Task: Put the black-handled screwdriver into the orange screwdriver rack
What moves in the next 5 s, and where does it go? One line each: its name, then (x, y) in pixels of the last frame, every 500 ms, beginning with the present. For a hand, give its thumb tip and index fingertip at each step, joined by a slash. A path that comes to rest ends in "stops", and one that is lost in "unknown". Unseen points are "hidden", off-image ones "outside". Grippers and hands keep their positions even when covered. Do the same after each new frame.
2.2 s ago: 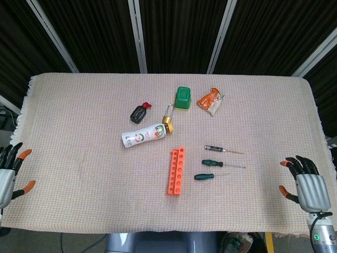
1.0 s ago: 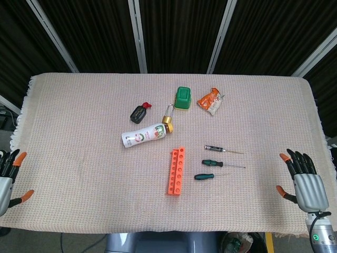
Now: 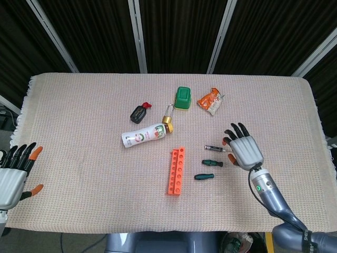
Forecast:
black-handled screwdriver: (221, 150) (221, 150) (221, 150) (221, 150) (221, 150) (221, 151) (221, 151) (220, 150) (216, 148) (209, 149) (206, 148)
left robot hand: (43, 186)/(42, 147) (44, 186)/(43, 147) (43, 186)/(43, 148) (43, 187)/(43, 148) (44, 187)/(43, 149) (44, 188)/(43, 150) (44, 188)/(43, 150) (43, 189)/(43, 150) (43, 189)/(43, 151) (46, 190)/(47, 151) (51, 189)/(55, 151)
right robot hand: (229, 154)/(223, 144) (210, 152)/(203, 142) (208, 151)/(202, 143) (212, 151)/(208, 144) (213, 153)/(210, 147) (214, 153)/(212, 148) (213, 153)/(211, 148) (212, 154)/(210, 148) (210, 153)/(208, 147) (206, 153)/(205, 146) (203, 151)/(204, 144)

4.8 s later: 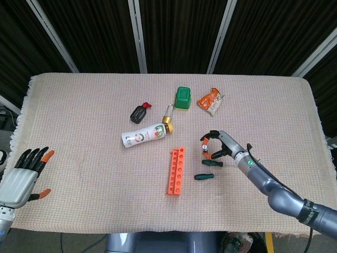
black-handled screwdriver: (205, 149) (207, 146) (193, 154) (189, 153) (190, 153) (189, 155) (185, 159) (184, 160) stops
right robot hand: (203, 153)/(204, 145) (203, 149)/(205, 142) (190, 157)/(192, 151) (186, 155)/(187, 149) (187, 155)/(188, 149) (186, 158)/(186, 152) (184, 162)/(183, 155) (182, 163)/(181, 157) (180, 163)/(179, 157) (180, 165)/(179, 158) (180, 166)/(178, 157)

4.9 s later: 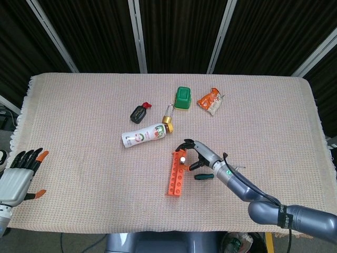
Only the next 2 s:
left robot hand: (46, 190)/(48, 152) (45, 190)/(47, 152) (45, 189)/(47, 150) (46, 185)/(44, 147) (46, 183)/(43, 145)
right robot hand: (180, 166)/(179, 158) (180, 167)/(176, 154) (185, 165)/(182, 133) (226, 155)/(223, 129) (251, 149)/(249, 127)

